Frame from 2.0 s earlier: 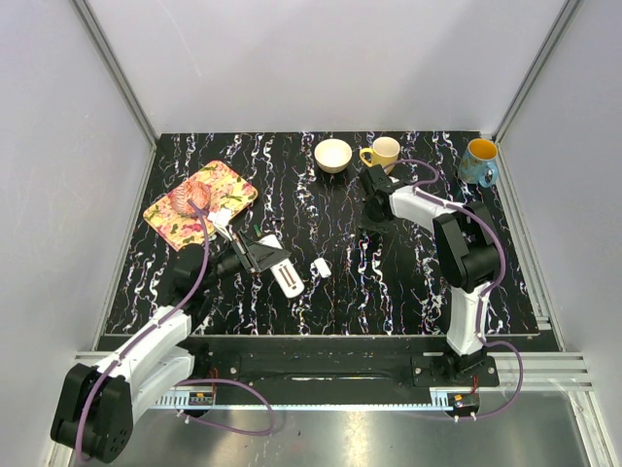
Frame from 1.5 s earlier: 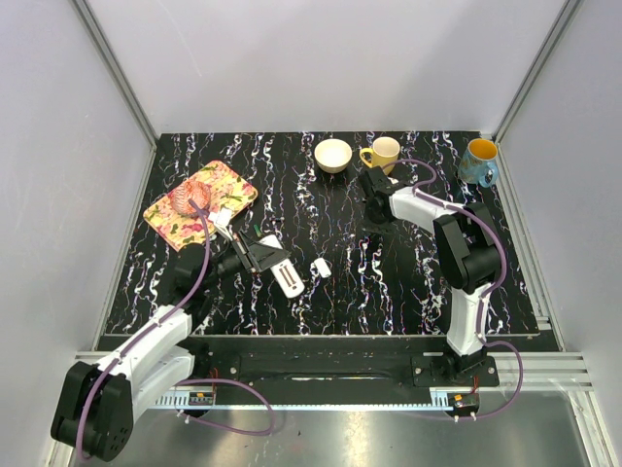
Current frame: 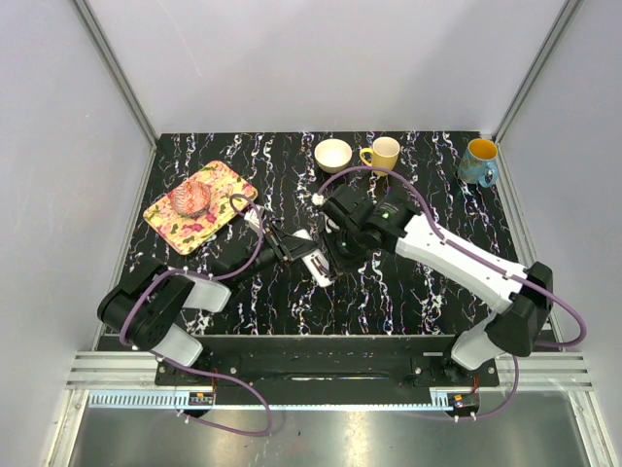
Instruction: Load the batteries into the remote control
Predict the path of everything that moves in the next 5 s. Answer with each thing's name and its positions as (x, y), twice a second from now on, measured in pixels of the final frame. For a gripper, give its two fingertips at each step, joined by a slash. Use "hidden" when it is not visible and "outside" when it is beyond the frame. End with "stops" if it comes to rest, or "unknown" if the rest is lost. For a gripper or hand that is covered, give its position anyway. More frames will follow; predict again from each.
white remote control: (314, 258) (314, 259) (317, 262) (317, 262) (317, 262) (319, 263) (320, 266) (319, 268) (319, 271) (317, 270) (306, 265)
robot's left gripper: (318, 246)/(319, 243) (319, 248)/(320, 245) (322, 251)/(322, 248) (321, 252)/(321, 249) (322, 251)/(323, 249) (325, 251)/(326, 250) (326, 255)/(327, 253) (325, 254)/(326, 252) (327, 261)/(327, 259) (327, 259)/(327, 257) (311, 251)/(311, 251)
robot's right gripper: (334, 277)/(334, 277) (331, 278)/(331, 278) (331, 276)/(331, 276) (330, 277)/(330, 277) (328, 279)/(328, 279) (327, 279)/(327, 279) (318, 272)/(319, 272) (329, 249)/(349, 245) (318, 270)/(335, 268) (316, 272)/(330, 270) (372, 202)/(387, 209)

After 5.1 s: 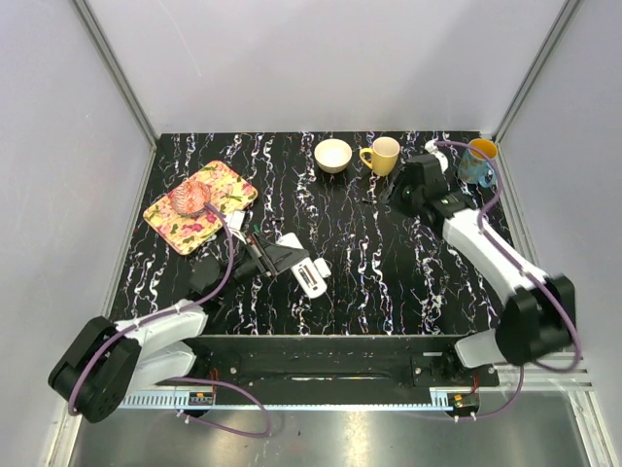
white remote control: (301, 265) (297, 269) (296, 271) (297, 271) (297, 271) (298, 275) (299, 279) (300, 280) (296, 279) stops
blue and purple battery: hidden hidden (387, 202) (388, 204) (390, 209) hidden hidden hidden (377, 246) (380, 251) (381, 250)
robot's left gripper: (308, 251)/(308, 251) (302, 254)/(302, 255) (304, 257)/(304, 257) (305, 257)/(305, 257) (305, 257)/(305, 258) (305, 260)/(305, 260) (307, 266)/(307, 266) (308, 267)/(308, 267) (304, 265)/(304, 265) stops
robot's right gripper: (382, 195)/(395, 202) (389, 184)/(400, 186) (385, 183)/(396, 184) (387, 187)/(392, 187) (394, 200)/(394, 200) (376, 228)/(376, 228) (378, 254)/(378, 254) (379, 254)/(379, 254) (386, 242)/(386, 242) (390, 244)/(391, 247) (388, 237)/(397, 252)

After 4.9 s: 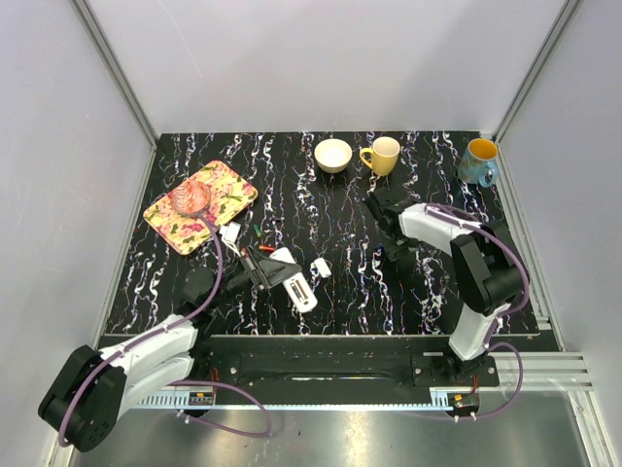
robot's right gripper: (388, 239)/(395, 255) (366, 234)/(389, 236) (362, 239)/(388, 234) (368, 238)/(392, 234) (371, 239)/(389, 235) (371, 239)/(388, 237) (369, 239)/(390, 237) (374, 241)/(389, 240) (373, 238)/(386, 243) (377, 226)/(383, 239) (384, 245)/(388, 258)

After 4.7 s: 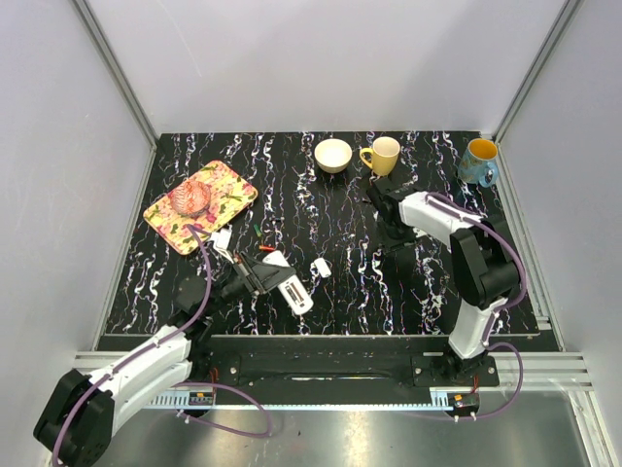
white remote control: (288, 282) (288, 283) (289, 284) (290, 285) (290, 288) (292, 290) (292, 290) (294, 290) (296, 288) (298, 284) (311, 268)
robot's left gripper: (294, 268)/(295, 268) (295, 269)/(295, 269) (295, 271)/(296, 270) (295, 271)/(296, 271) (296, 275)/(297, 275) (298, 277)/(300, 277) (299, 277)/(300, 277) (300, 279)/(302, 278) (301, 279)/(302, 279) (304, 271)/(306, 270) (318, 255)/(319, 253)
robot's right gripper: (383, 239)/(387, 252) (384, 247)/(389, 259) (382, 243)/(395, 264) (369, 230)/(389, 233) (370, 246)/(383, 241) (376, 253)/(385, 249) (378, 252)/(388, 249) (379, 254)/(387, 252) (383, 254)/(383, 254) (371, 227)/(371, 227) (337, 250)/(337, 250)

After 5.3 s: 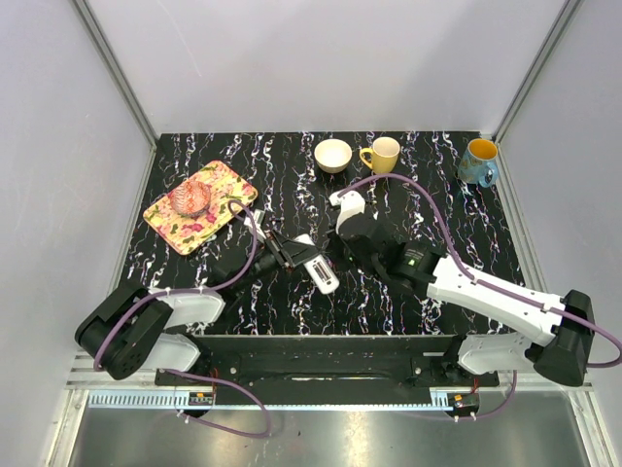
white remote control: (317, 264) (318, 262) (319, 261) (319, 260) (319, 263) (318, 261) (316, 257) (313, 254) (311, 249) (314, 244) (317, 242)
blue and purple battery: hidden (326, 269) (326, 269) (326, 270) (325, 269) (323, 268) hidden hidden hidden (321, 250) (323, 250)
robot's left gripper: (321, 251)/(322, 249) (323, 249)/(324, 247) (323, 248)/(324, 246) (324, 248)/(325, 245) (324, 250)/(325, 247) (323, 248)/(324, 245) (320, 247)/(322, 244) (319, 242)/(320, 239) (319, 236)/(320, 234) (319, 230)/(320, 228) (319, 229)/(320, 227)
robot's right gripper: (328, 249)/(328, 249) (323, 253)/(323, 253) (323, 253)/(323, 253) (326, 259)/(326, 259) (326, 263)/(326, 263) (323, 264)/(323, 264) (320, 264)/(323, 263) (318, 263)/(325, 260) (313, 263)/(330, 256) (326, 253)/(352, 245) (327, 244)/(358, 246)

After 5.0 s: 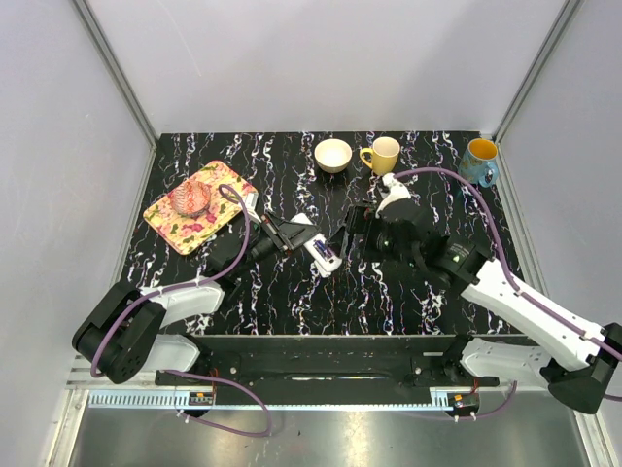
robot's right gripper: (327, 243)/(358, 246) (313, 248)/(339, 259) (318, 243)/(340, 259) (317, 239)/(339, 256) (318, 240)/(338, 257) (319, 242)/(338, 258) (321, 243)/(338, 259) stops

